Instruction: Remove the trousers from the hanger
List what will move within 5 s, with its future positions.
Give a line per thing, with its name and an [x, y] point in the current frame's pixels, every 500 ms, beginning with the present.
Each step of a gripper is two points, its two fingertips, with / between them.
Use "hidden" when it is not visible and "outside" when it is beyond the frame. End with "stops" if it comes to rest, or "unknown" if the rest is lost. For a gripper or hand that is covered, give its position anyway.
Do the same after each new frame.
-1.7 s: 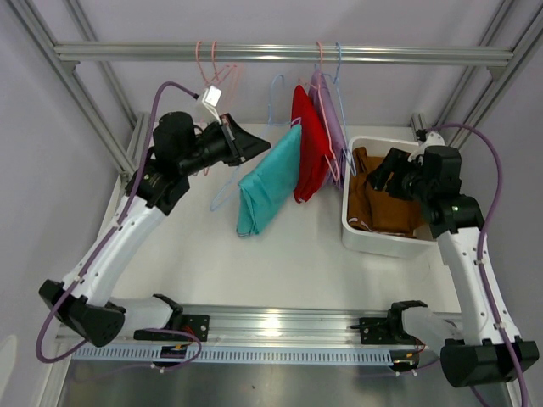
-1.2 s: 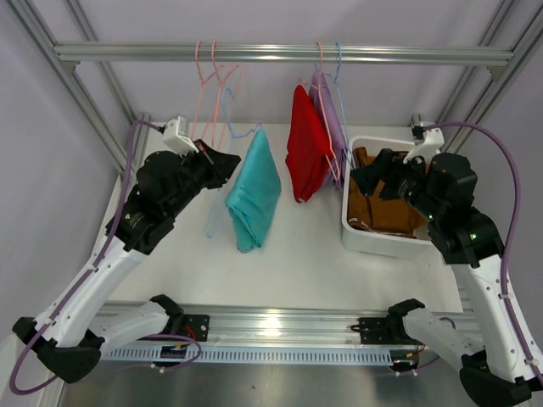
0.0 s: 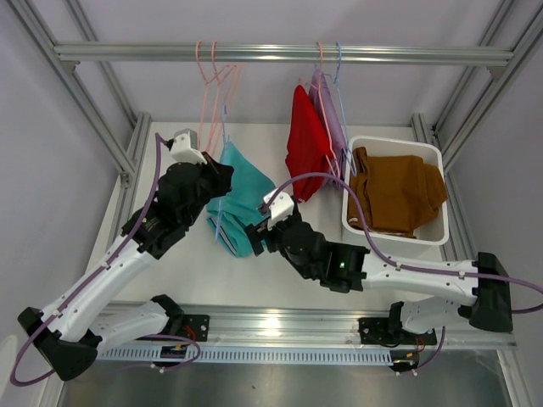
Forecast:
robot's right gripper: [247, 226]/[272, 209] [232, 228]/[255, 210] [224, 216]/[247, 199] [221, 217]/[243, 200] [223, 226]/[244, 208] [230, 208]/[254, 193] [222, 212]/[245, 198] [229, 208]/[249, 196] [233, 196]/[250, 188] [227, 198]/[245, 189] [232, 194]/[237, 192]

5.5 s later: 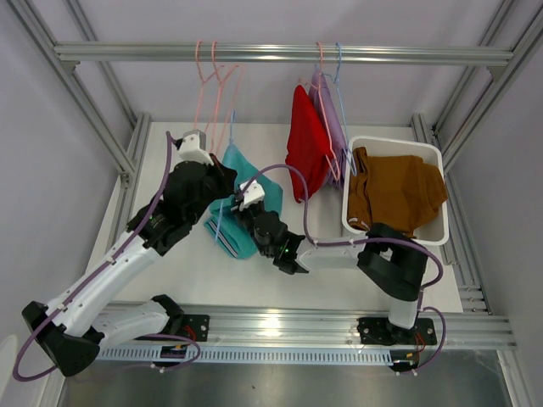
teal trousers: [243, 202] [254, 202] [273, 176] [358, 145] [409, 161] [481, 202] [433, 222] [415, 211] [406, 202] [396, 188] [393, 183]
blue wire hanger: [226, 176] [237, 172] [252, 161] [248, 176] [246, 180] [248, 182] [255, 185] stops
robot's left gripper: [235, 172]/[235, 172] [236, 170]/[236, 170] [238, 171]/[238, 171] [238, 172]/[238, 172] [240, 174]/[240, 174] [245, 177]/[245, 177] [252, 181]/[252, 181] stops
robot's right gripper: [236, 192]/[236, 192] [257, 163]/[257, 163] [284, 124]/[284, 124] [402, 92]/[402, 92] [486, 103]/[486, 103] [532, 139]/[532, 139] [469, 160]/[469, 160] [420, 144]/[420, 144] [401, 139]/[401, 139] [382, 133]/[382, 133] [374, 127]/[401, 134]

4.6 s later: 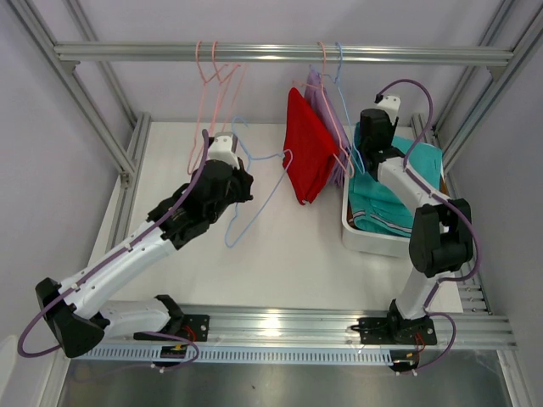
blue wire hanger: [255, 181] [256, 182] [257, 182] [257, 182] [257, 182] [257, 182] [256, 182] [255, 181] [251, 175] [236, 151] [234, 141]
robot's left gripper: [251, 178]/[251, 178] [253, 179]/[253, 179] [254, 180]/[254, 180] [255, 180]/[255, 180] [254, 179]/[254, 179] [254, 179]/[254, 179] [253, 179]/[253, 179] [252, 178]/[252, 178] [251, 176]/[251, 176] [231, 147]/[231, 147] [232, 136]/[232, 136]
robot's right gripper: [376, 133]/[386, 135] [382, 120]/[407, 127] [390, 151]/[390, 151] [381, 172]/[383, 173] [393, 153]/[394, 153] [372, 202]/[372, 202] [383, 181]/[383, 181] [395, 188]/[395, 188] [391, 189]/[391, 189] [388, 186]/[388, 186] [380, 186]/[380, 186]

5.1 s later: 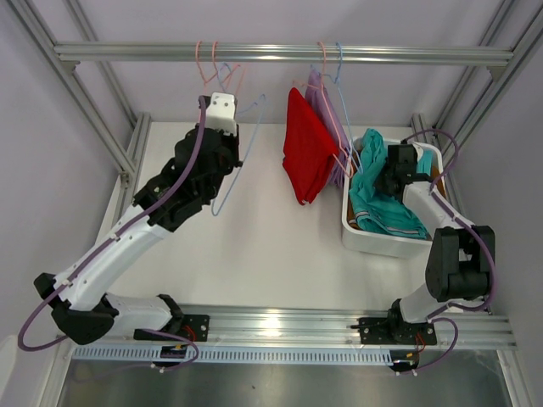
blue wire hanger: [234, 140] [229, 115] [229, 94] [234, 96] [235, 107] [233, 108] [237, 109] stops
robot's left gripper: [233, 133]/[233, 133] [225, 106]/[225, 106] [232, 85]/[232, 85] [234, 92]/[234, 92] [236, 106]/[236, 106] [228, 112]/[232, 113] [219, 121]/[229, 122] [213, 117]/[232, 120] [289, 120]/[306, 123] [315, 117]/[332, 117] [327, 113]/[343, 112]

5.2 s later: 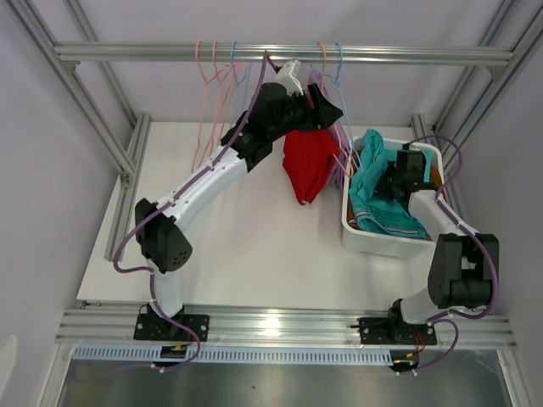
red trousers: [309, 147] [308, 148] [308, 141] [300, 146] [282, 151] [271, 149] [267, 147] [261, 153] [251, 175] [246, 187] [246, 189]
pink wire hanger: [324, 111] [323, 111] [320, 111] [304, 112] [283, 111] [270, 110] [262, 109] [251, 120] [235, 152] [226, 168] [225, 170]
robot's left gripper: [325, 115]/[342, 113] [333, 110]/[343, 109] [334, 110]/[334, 110] [316, 109]/[316, 109] [288, 105]/[288, 105] [278, 104]/[278, 104] [276, 92]/[276, 92] [253, 111]/[253, 111] [236, 148]/[236, 148] [227, 158]/[227, 158] [226, 160]/[226, 160]
robot's right gripper: [376, 188]/[376, 188] [375, 188]/[375, 188] [375, 188]/[375, 188] [375, 188]/[375, 188] [375, 188]/[375, 188] [370, 186]/[379, 190] [367, 184]/[386, 192] [373, 180]/[395, 188] [355, 181]/[383, 184] [286, 216]/[313, 202] [257, 222]/[283, 206]

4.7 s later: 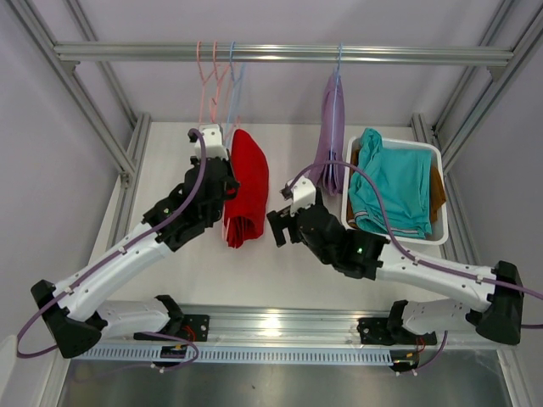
robot's right gripper: [272, 221]/[299, 206] [246, 224]/[272, 208] [235, 218]/[260, 202] [234, 215]/[260, 199] [236, 213]/[262, 197] [243, 212]/[269, 196] [245, 208]/[271, 194] [245, 206]/[271, 195] [248, 203]/[273, 191] [251, 203]/[276, 191] [244, 198]/[269, 187]

